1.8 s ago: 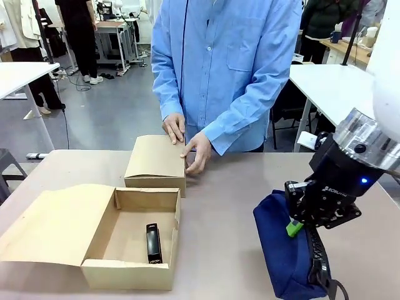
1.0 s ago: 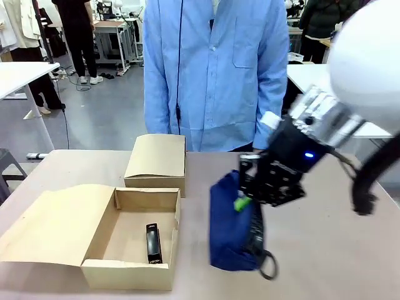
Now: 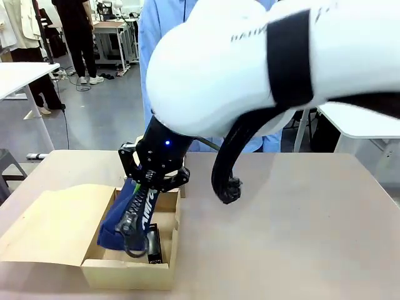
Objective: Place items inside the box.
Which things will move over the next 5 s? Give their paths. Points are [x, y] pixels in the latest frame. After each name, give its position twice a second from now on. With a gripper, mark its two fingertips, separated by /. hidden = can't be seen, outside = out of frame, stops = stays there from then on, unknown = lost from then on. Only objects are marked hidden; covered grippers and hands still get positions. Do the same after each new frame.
blue zippered pencil case: [127, 217] [136, 221] [140, 237] [147, 237] [149, 235] stops
robot's right gripper: [142, 198]/[137, 196] [147, 203]/[142, 201] [149, 223]/[144, 222] [154, 232]/[149, 231] [161, 232]/[141, 227] [160, 230]/[139, 224] [160, 222]/[124, 210] [183, 204]/[148, 185] [180, 214]/[143, 198] [260, 162]/[250, 125] [369, 171]/[387, 130]

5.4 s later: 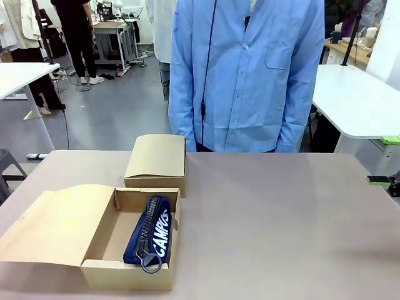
cardboard box with hinged lid: [99, 234] [99, 234] [99, 234] [99, 234] [99, 234] [99, 234] [99, 234] [99, 234] [98, 233] [96, 230] [97, 224]
robot's left gripper: outside outside outside [15, 175]/[26, 184] outside/[4, 192] outside/[6, 188] outside [12, 207]/[12, 179] [32, 225]/[36, 198] [47, 222]/[55, 196] [44, 199]/[56, 173]

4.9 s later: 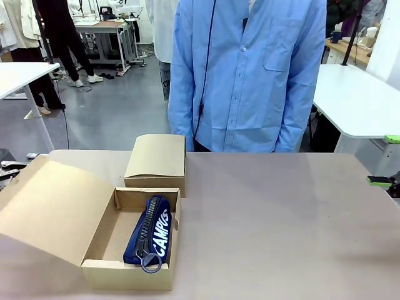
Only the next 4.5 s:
cardboard box with hinged lid: [96, 225] [104, 221] [109, 219] [123, 226] [132, 233] [133, 235] [133, 238] [134, 239] [135, 237] [134, 235]
robot's left gripper: [42, 204]/[53, 178] [64, 174]/[76, 155] [67, 174]/[79, 156] [108, 183]/[116, 160] [126, 202]/[133, 176] [140, 198]/[146, 172] [149, 213]/[158, 186] [152, 229]/[161, 202] [147, 216]/[156, 191] [70, 194]/[91, 185]

